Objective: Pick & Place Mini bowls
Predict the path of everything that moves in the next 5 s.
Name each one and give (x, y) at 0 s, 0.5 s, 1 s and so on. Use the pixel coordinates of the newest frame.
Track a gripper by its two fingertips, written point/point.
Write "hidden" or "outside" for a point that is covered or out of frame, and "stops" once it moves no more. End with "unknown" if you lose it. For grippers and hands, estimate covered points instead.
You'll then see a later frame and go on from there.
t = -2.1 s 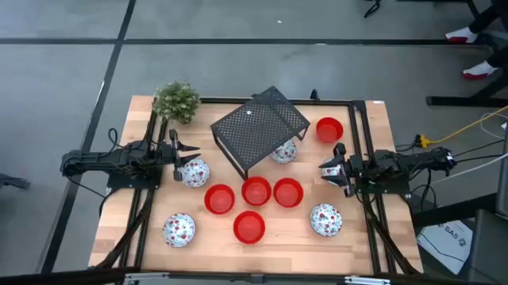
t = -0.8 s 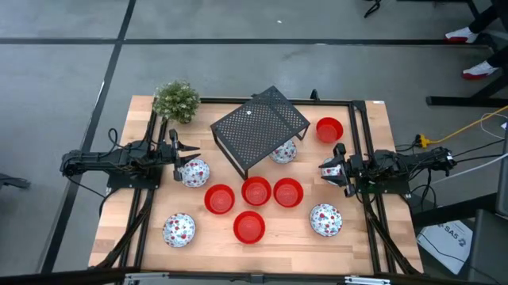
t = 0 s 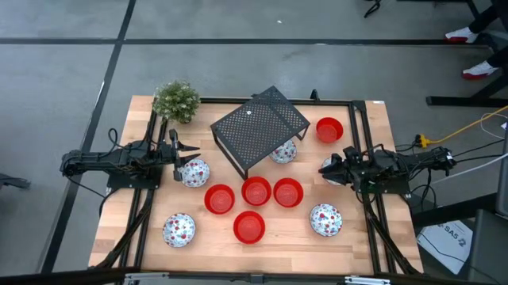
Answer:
robot's right gripper: (321, 176)/(318, 172) (321, 172)/(319, 164) (308, 151)/(310, 141) (301, 140)/(306, 130) (317, 141)/(322, 132) (320, 134)/(326, 127) (319, 143)/(326, 137) (321, 140)/(326, 133) (321, 141)/(326, 134) (322, 143)/(327, 136) (324, 140)/(324, 140)

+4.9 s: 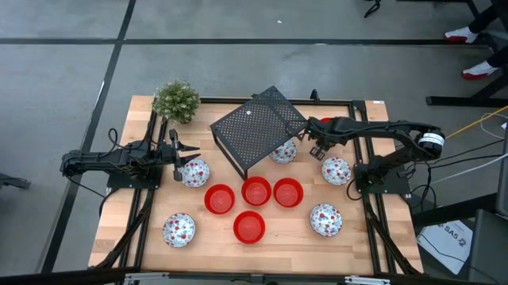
red mini bowl: (328, 131) (330, 132) (332, 108) (314, 87) (291, 96) (280, 106) stops
robot's right gripper: (323, 141)/(325, 139) (326, 139)/(326, 138) (323, 117)/(323, 117) (305, 98)/(305, 98) (289, 111)/(289, 111) (279, 121)/(279, 121) (280, 117)/(281, 116) (280, 120)/(282, 113) (272, 122)/(274, 114) (277, 159)/(279, 151) (309, 174)/(313, 167)

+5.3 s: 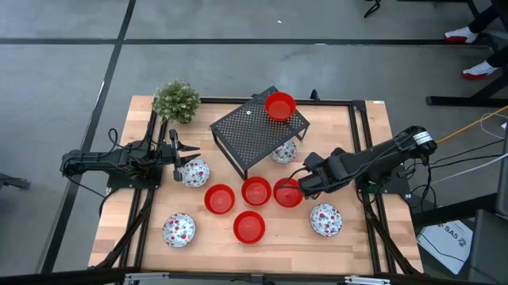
white floral mini bowl: hidden (335, 170) (334, 170) (334, 170) (333, 170) (332, 170) (327, 166) (315, 155) (292, 145) (267, 133) (257, 129)
robot's right gripper: (317, 176)/(322, 170) (319, 184)/(324, 180) (321, 185)/(327, 181) (323, 183)/(328, 179) (322, 182)/(323, 181) (317, 183)/(318, 183) (318, 178)/(318, 178) (305, 167)/(306, 166) (287, 158)/(288, 157) (262, 149)/(262, 148) (257, 139)/(257, 138)

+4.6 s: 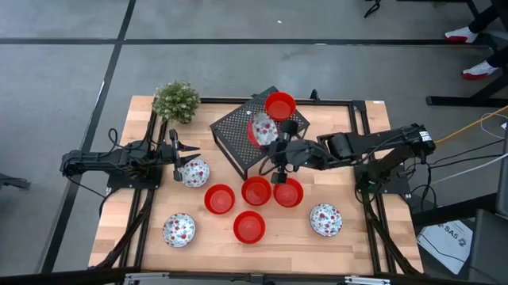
white floral mini bowl: (262, 131) (255, 128) (249, 126) (246, 127) (245, 129) (246, 128) (246, 127) (246, 127) (244, 129) stops
robot's right gripper: (260, 146)/(261, 145) (256, 139)/(256, 139) (254, 141)/(254, 140) (250, 139)/(250, 138) (251, 143)/(251, 142) (252, 141)/(251, 140) (251, 140)/(251, 138) (250, 140)/(250, 138) (250, 141)/(250, 138) (250, 143)/(250, 136) (249, 147)/(249, 141)

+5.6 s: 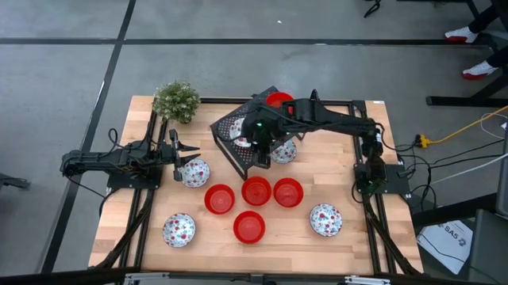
red mini bowl: (288, 192) (288, 192) (288, 192) (288, 192) (288, 192) (288, 191) (289, 187) (290, 185) (290, 185) (291, 182) (291, 181)
robot's right gripper: (247, 149)/(248, 142) (261, 172)/(261, 164) (263, 180)/(264, 172) (280, 209)/(279, 201) (284, 224)/(283, 216) (283, 213)/(283, 206) (278, 214)/(279, 207) (278, 202)/(280, 196) (277, 198)/(280, 192) (283, 198)/(285, 192) (286, 198)/(288, 192)

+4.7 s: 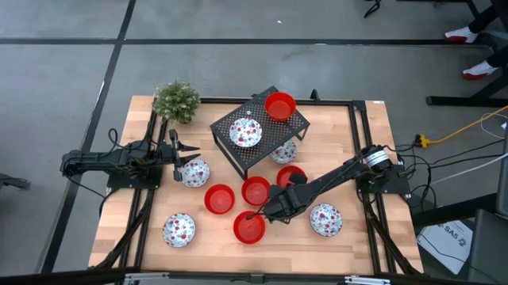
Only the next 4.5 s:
red mini bowl: (291, 180) (291, 181) (293, 185) (294, 193) (286, 200) (266, 193) (254, 161) (260, 124) (269, 102) (278, 98)
robot's right gripper: (286, 198)/(288, 192) (286, 197)/(288, 193) (289, 201)/(289, 201) (291, 209)/(291, 208) (283, 217)/(283, 217) (265, 215)/(265, 215) (252, 178)/(252, 178) (258, 138)/(258, 138) (266, 117)/(266, 117) (277, 105)/(277, 105)

